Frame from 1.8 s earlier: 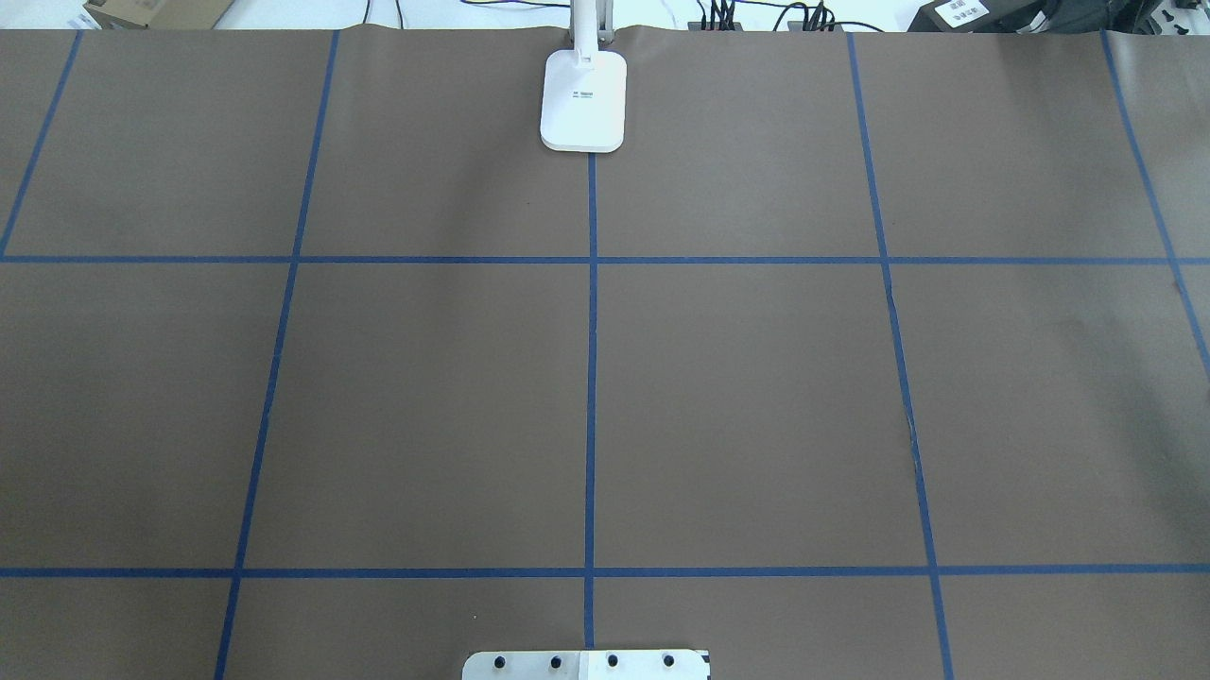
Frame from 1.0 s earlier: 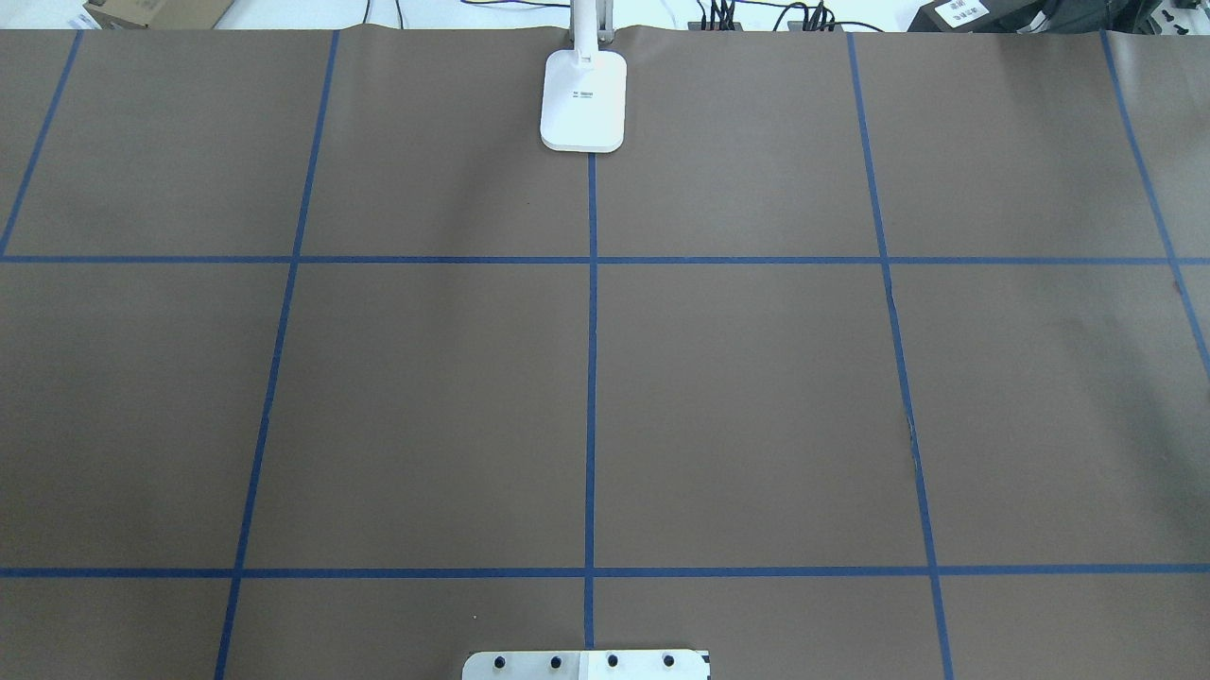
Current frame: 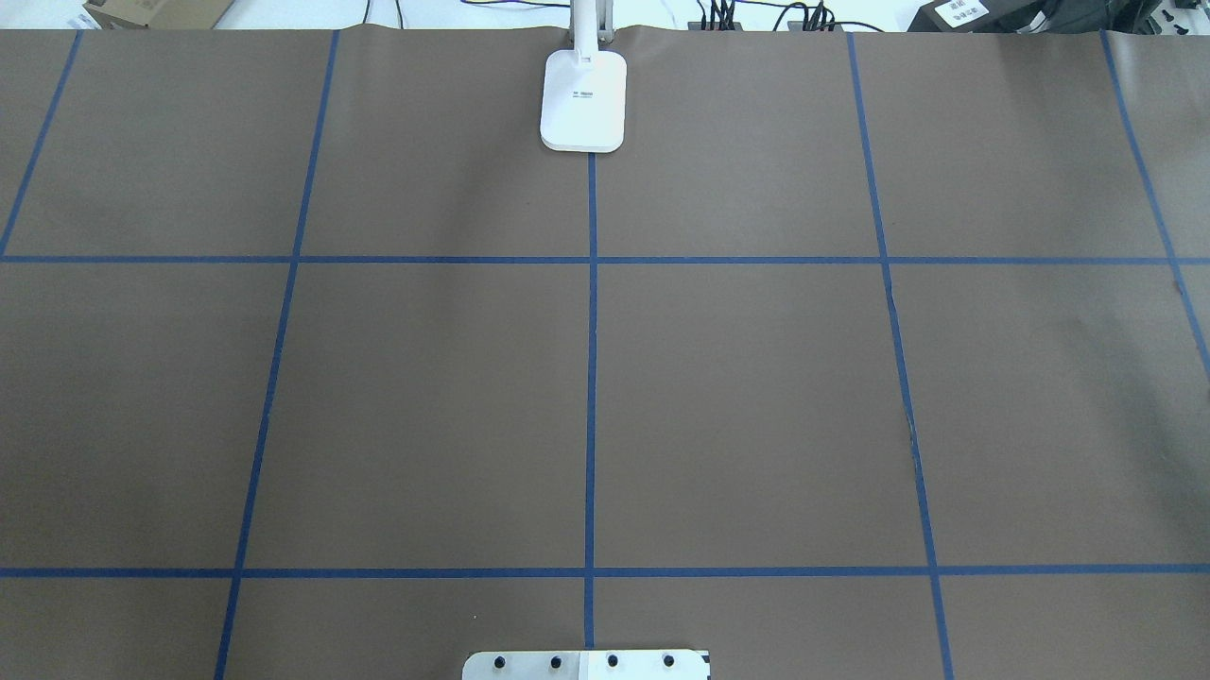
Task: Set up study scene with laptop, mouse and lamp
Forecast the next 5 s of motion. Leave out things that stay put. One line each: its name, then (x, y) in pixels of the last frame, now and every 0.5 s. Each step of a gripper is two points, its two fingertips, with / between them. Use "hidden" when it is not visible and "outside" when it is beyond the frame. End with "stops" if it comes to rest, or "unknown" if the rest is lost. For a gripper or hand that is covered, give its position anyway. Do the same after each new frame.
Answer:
grey open laptop: hidden hidden hidden hidden hidden hidden (33, 250) (179, 164) (333, 176) (416, 213) (451, 235)
left gripper: outside outside outside outside outside outside outside outside (129, 55)/(132, 43) (279, 114)/(281, 101) (353, 151)/(353, 138)

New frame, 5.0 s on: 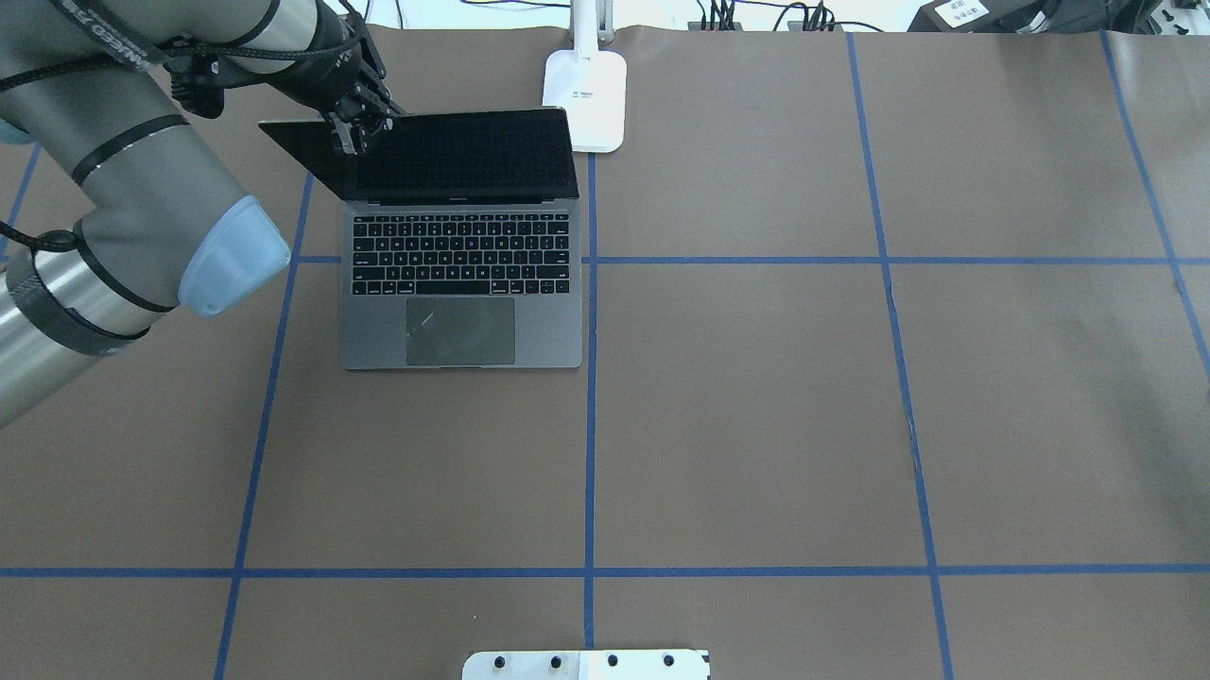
grey open laptop: (450, 236) (470, 225) (483, 232) stops
left gripper: (352, 151)/(352, 138) (384, 146)/(384, 132) (415, 165)/(414, 151) (423, 180)/(424, 165) (408, 183)/(435, 175) outside outside outside outside outside outside

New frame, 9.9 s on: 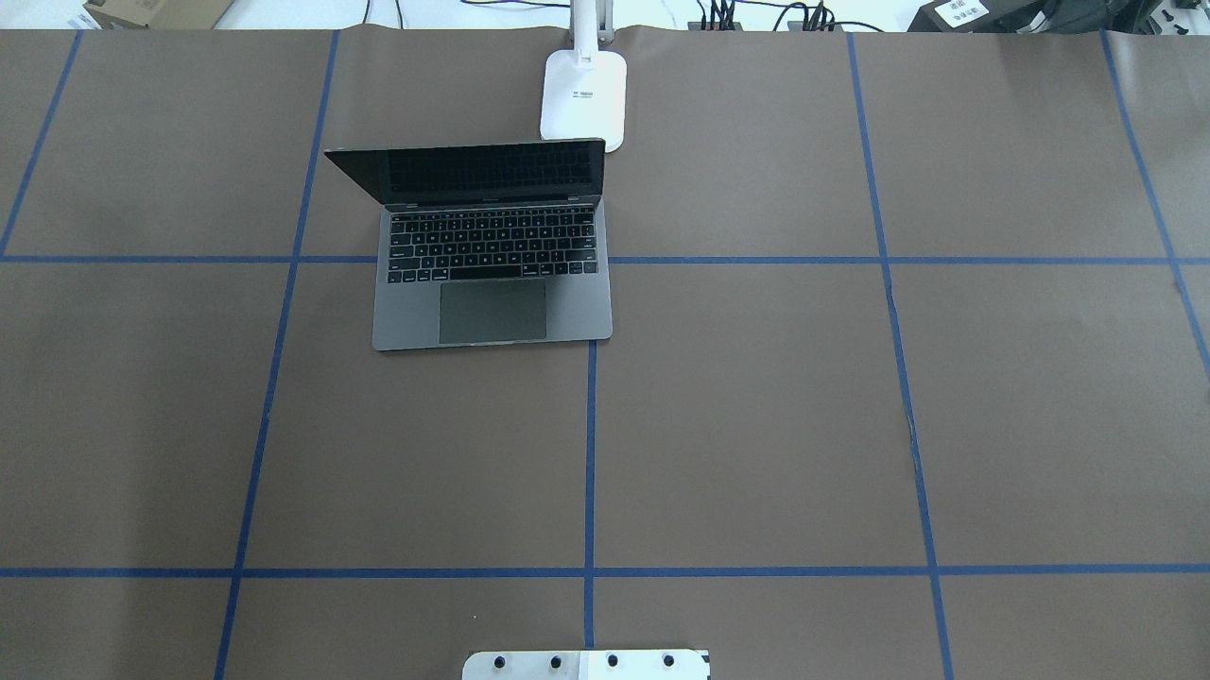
black mouse pad: hidden hidden hidden hidden hidden hidden hidden (1202, 487) (1159, 397) (1045, 305) (899, 272)
right gripper: outside outside outside outside outside outside outside outside outside (1061, 253)/(1057, 246) (953, 248)/(949, 240)

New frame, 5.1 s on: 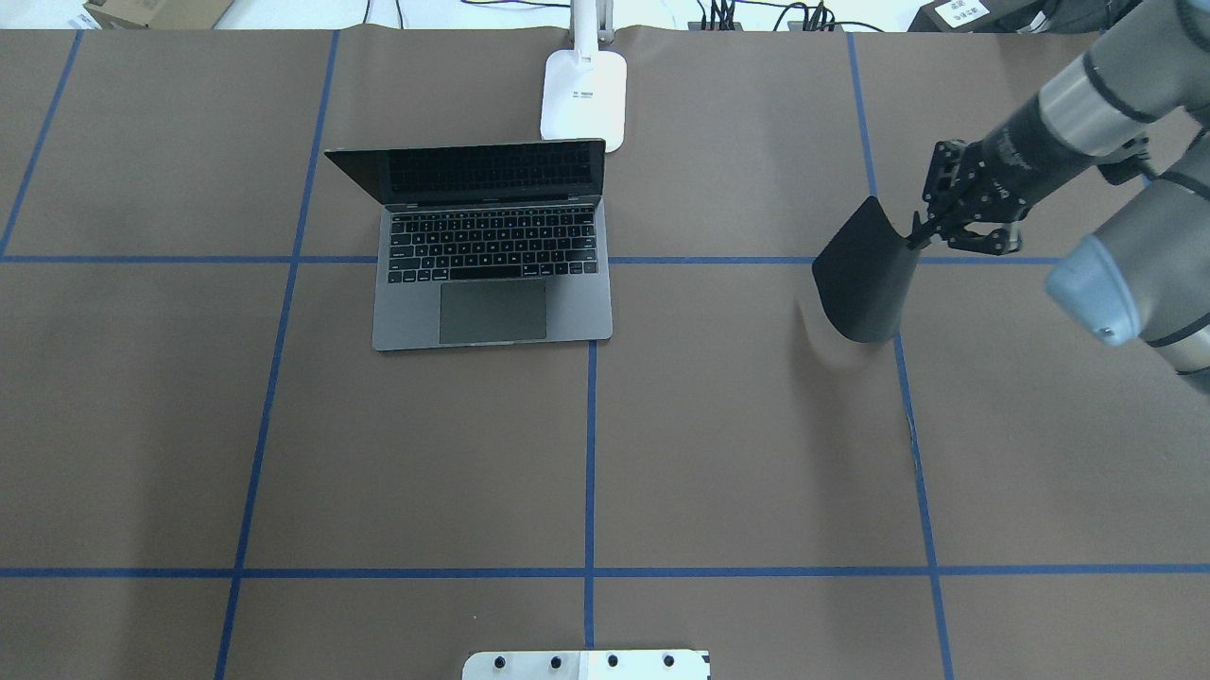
black mouse pad: (866, 272) (749, 300) (740, 306) (757, 305) (746, 299) (712, 291) (689, 280) (690, 289) stops
right gripper: (913, 246)/(909, 238) (771, 264)/(767, 257) (759, 264)/(753, 256) (768, 254)/(761, 247) (747, 250)/(739, 241) (712, 253)/(706, 243) (688, 250)/(686, 239) (683, 252)/(680, 243) (716, 252)/(694, 228) (756, 252)/(713, 209) (783, 251)/(726, 196)

